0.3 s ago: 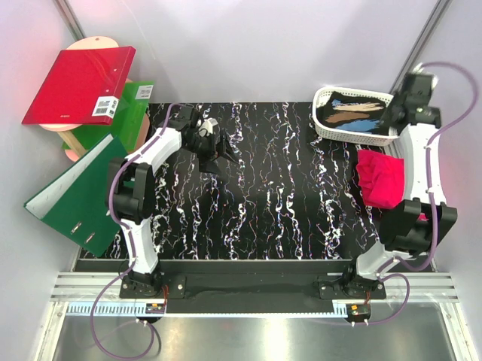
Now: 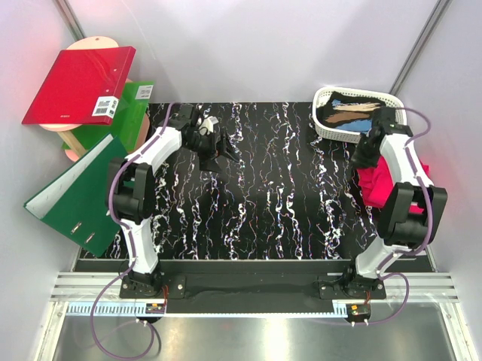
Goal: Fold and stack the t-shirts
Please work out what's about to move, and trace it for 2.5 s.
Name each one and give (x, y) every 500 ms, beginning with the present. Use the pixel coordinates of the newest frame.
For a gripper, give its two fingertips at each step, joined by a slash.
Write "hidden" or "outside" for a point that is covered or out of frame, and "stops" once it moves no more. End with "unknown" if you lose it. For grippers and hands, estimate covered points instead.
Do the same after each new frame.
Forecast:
robot's right gripper: (354, 167)/(354, 167) (341, 177)/(341, 177) (363, 198)/(363, 198) (369, 210)/(369, 210) (379, 214)/(379, 214) (357, 176)/(361, 177)

